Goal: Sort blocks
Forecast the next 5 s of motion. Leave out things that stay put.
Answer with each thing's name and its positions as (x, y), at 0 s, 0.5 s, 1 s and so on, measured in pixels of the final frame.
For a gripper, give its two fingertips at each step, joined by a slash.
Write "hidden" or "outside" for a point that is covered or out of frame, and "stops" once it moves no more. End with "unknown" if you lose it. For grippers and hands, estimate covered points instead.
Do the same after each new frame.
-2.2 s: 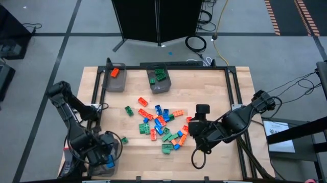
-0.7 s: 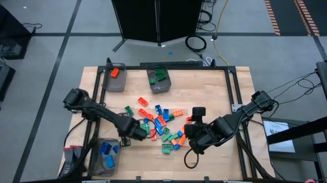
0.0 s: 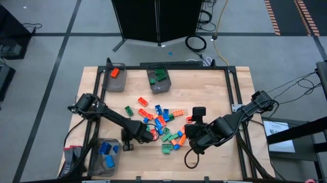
robot's left gripper: (123, 137)/(123, 137) (125, 139)/(125, 139) (122, 139)/(122, 139) (126, 137)/(126, 137) (148, 120)/(148, 120) (140, 121)/(140, 121) (123, 120)/(123, 120) (119, 124)/(119, 124) (117, 122)/(117, 122) stops
robot's right gripper: (189, 128)/(189, 120) (189, 128)/(190, 119) (190, 130)/(190, 121) (190, 130)/(191, 121) (191, 131)/(191, 123) (181, 136)/(181, 128) (164, 130)/(166, 122) (158, 136)/(160, 129) (160, 136)/(162, 129) (163, 133)/(166, 126) (166, 131)/(166, 128)

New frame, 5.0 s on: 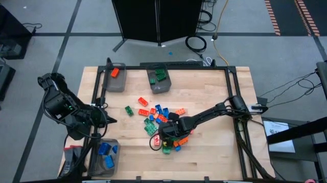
long blue brick: hidden (139, 126) (144, 137) (150, 134) (145, 131) (142, 131) (142, 126) (129, 130) (107, 144) (106, 148) (112, 154)
robot's left gripper: (117, 121)/(117, 121) (123, 112)/(123, 112) (131, 115)/(133, 125) (139, 127)/(139, 138) (142, 126)/(141, 138) (142, 129)/(142, 136) (142, 127)/(142, 131) (133, 126)/(133, 130) (107, 143)/(108, 146) (107, 144)/(107, 150) (117, 137)/(117, 144)
robot's right gripper: (166, 131)/(166, 128) (141, 127)/(141, 124) (146, 135)/(146, 133) (153, 134)/(153, 132) (147, 132)/(147, 130) (144, 131)/(144, 128) (148, 131)/(148, 124) (168, 127)/(168, 118) (169, 126)/(170, 117) (170, 126)/(171, 117) (157, 131)/(158, 124)

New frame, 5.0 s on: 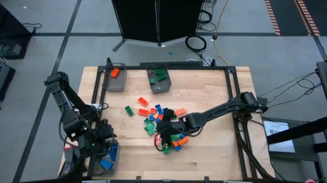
long blue brick: (160, 123) (160, 123) (160, 123) (159, 124) (147, 126) (140, 127) (139, 127) (139, 128) (138, 128) (120, 139) (107, 147)
robot's left gripper: (117, 137)/(117, 144) (118, 135)/(118, 143) (118, 135)/(119, 143) (119, 135)/(119, 143) (125, 121)/(127, 129) (129, 126)/(129, 135) (133, 121)/(134, 130) (138, 125)/(138, 133) (139, 126)/(139, 129) (120, 134)/(120, 137) (104, 147)/(104, 151)
robot's right gripper: (157, 131)/(158, 124) (157, 127)/(160, 120) (159, 126)/(161, 119) (161, 126)/(161, 123) (149, 127)/(150, 124) (142, 127)/(141, 124) (140, 130)/(140, 126) (140, 130)/(140, 127) (142, 131)/(141, 125) (158, 124)/(158, 118) (156, 125)/(157, 119)

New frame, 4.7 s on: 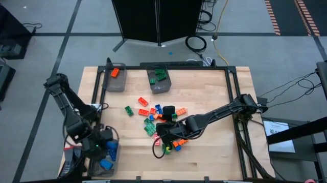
long blue brick: (111, 145) (105, 149) (104, 150) (104, 150) stops
long orange-red brick: (163, 118) hidden hidden hidden hidden hidden (134, 111) (126, 85) (120, 77) (117, 79) (128, 67)
robot's left gripper: (109, 144)/(109, 147) (103, 145)/(103, 153) (110, 148)/(109, 157) (113, 146)/(113, 155) (115, 145)/(115, 154) (121, 136)/(121, 146) (120, 111)/(125, 121) (117, 112)/(121, 121) (116, 115)/(120, 125) (117, 112)/(121, 122) (111, 89)/(116, 96)
robot's right gripper: (158, 124)/(159, 118) (156, 128)/(156, 121) (162, 121)/(163, 114) (159, 123)/(160, 116) (163, 123)/(164, 117) (156, 121)/(157, 117) (135, 111)/(135, 107) (125, 86)/(125, 82) (118, 79)/(120, 76) (117, 80)/(118, 77) (131, 68)/(133, 64)

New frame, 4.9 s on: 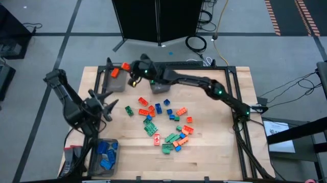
long orange-red brick: (127, 67) (131, 70) (138, 81) (144, 91) (155, 96) (175, 94) (184, 90) (168, 93) (154, 97) (150, 96) (151, 96)
robot's left gripper: (113, 92)/(118, 99) (108, 84)/(113, 91) (110, 85)/(115, 92) (121, 111)/(120, 122) (136, 89)/(136, 100) (137, 87)/(136, 97) (144, 89)/(142, 99) (150, 89)/(148, 99) stops
robot's right gripper: (126, 69)/(129, 65) (131, 72)/(133, 68) (137, 84)/(138, 79) (145, 97)/(144, 91) (150, 104)/(149, 98) (184, 96)/(184, 91) (182, 94)/(183, 89) (165, 96)/(166, 91) (152, 100)/(152, 95) stops

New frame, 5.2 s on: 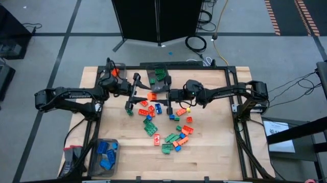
long orange-red brick: (152, 96) (152, 91) (152, 91) (151, 91) (151, 91) (150, 91) (150, 91) (151, 89) (133, 77) (118, 67) hidden
robot's left gripper: (151, 89)/(149, 99) (151, 89)/(149, 98) (150, 88)/(148, 97) (150, 86)/(149, 96) (151, 87)/(149, 97) (151, 87)/(149, 97) (150, 88)/(150, 93) (152, 86)/(152, 91) (128, 67)/(132, 68) (115, 66)/(119, 67) (118, 67)/(126, 71)
robot's right gripper: (151, 99)/(150, 94) (151, 93)/(151, 88) (151, 92)/(151, 88) (151, 94)/(151, 89) (150, 94)/(150, 90) (149, 94)/(149, 89) (149, 94)/(149, 89) (150, 95)/(151, 87) (162, 100)/(163, 90) (162, 106)/(163, 96) (163, 109)/(164, 99)

